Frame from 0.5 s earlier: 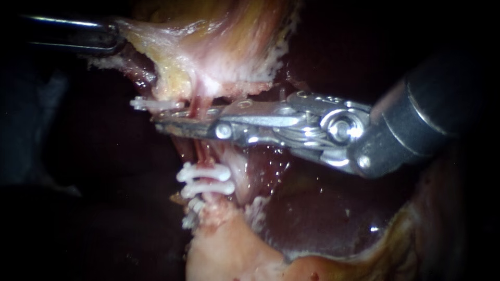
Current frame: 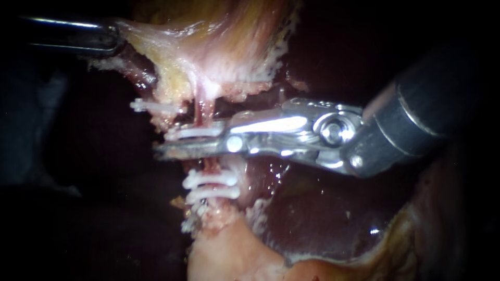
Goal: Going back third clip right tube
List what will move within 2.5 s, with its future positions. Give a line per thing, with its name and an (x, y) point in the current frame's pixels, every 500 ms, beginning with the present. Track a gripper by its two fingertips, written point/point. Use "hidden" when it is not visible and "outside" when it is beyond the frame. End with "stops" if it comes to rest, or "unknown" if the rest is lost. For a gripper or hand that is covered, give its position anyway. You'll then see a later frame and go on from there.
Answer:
white plastic surgical clip: (193, 133) (200, 131) (202, 125) (202, 124) (206, 125) (212, 126)
left gripper: (120, 31)/(119, 50) (120, 33)/(119, 51) (119, 32)/(118, 51) (119, 32)/(118, 51) (123, 35)/(122, 53) (130, 38)/(129, 56)
right gripper: (166, 136)/(155, 152) (177, 129)/(165, 158) (191, 114)/(181, 152) (241, 124)/(238, 169) (285, 130)/(285, 181) (289, 133)/(291, 184)

